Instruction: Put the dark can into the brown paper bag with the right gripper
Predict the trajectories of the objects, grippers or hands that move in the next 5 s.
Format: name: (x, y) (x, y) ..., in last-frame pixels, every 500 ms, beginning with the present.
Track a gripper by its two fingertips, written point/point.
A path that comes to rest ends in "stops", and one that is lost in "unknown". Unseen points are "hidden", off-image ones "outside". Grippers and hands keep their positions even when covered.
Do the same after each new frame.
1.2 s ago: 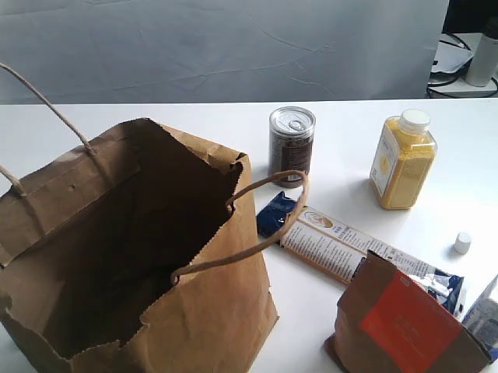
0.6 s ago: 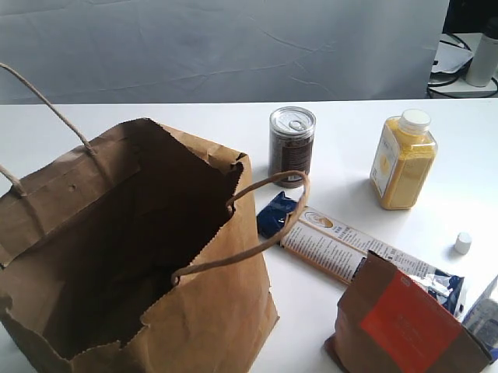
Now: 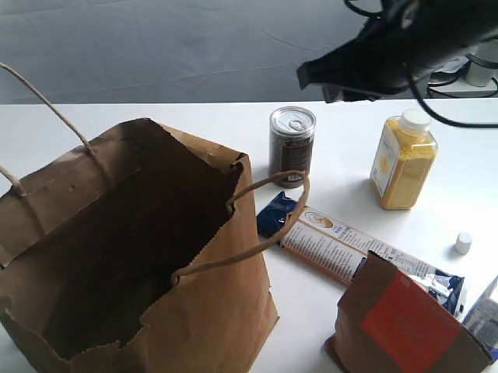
dark can with silver lid: (291, 147) (291, 147) (291, 147) (293, 147) (299, 131) (299, 92) (280, 54) (206, 69) (148, 162) (152, 207) (157, 253)
robot's right gripper: (326, 97)/(348, 93) (260, 103)/(316, 93) (270, 143)/(321, 132) (269, 139)/(310, 131) (277, 141)/(317, 130) (259, 67)/(309, 50) (239, 32)/(310, 4) (113, 34)/outside (63, 145)/(151, 94) (90, 196)/(164, 142) (83, 211)/(172, 149)

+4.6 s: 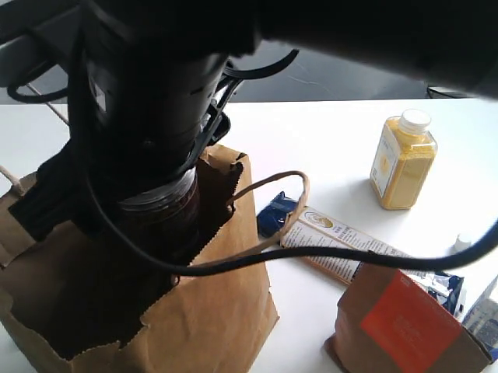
dark can with silver lid: (158, 212) (157, 263) (149, 288) (146, 296) stops
brown paper bag: (132, 253) (130, 252) (125, 256) stops
robot's right gripper: (99, 209)/(170, 154) (83, 207)/(172, 147) (128, 34)/(129, 33) outside outside outside outside outside outside outside outside

